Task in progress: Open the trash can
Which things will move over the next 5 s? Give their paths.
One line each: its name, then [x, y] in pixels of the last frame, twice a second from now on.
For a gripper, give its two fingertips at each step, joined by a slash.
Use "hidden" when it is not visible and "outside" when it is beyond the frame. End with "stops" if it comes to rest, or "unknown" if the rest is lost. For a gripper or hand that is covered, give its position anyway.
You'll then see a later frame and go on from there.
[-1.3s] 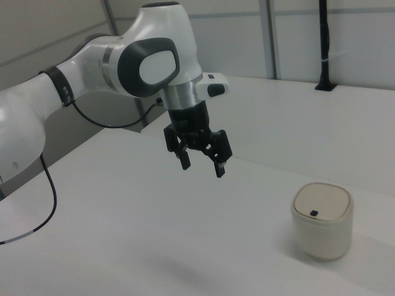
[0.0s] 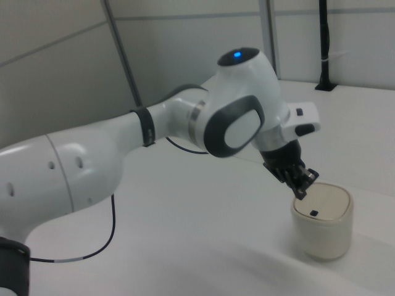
cream trash can lid: [322, 202] [325, 192] [328, 182] [329, 176] [328, 173] stops
gripper: [303, 197]/[302, 197] [321, 207]/[321, 207] [319, 196]/[319, 196] [283, 179]/[275, 175] [243, 175]/[219, 164] [234, 172]/[205, 161] [228, 172]/[198, 162] [228, 172]/[198, 162] [229, 173]/[199, 162] stops

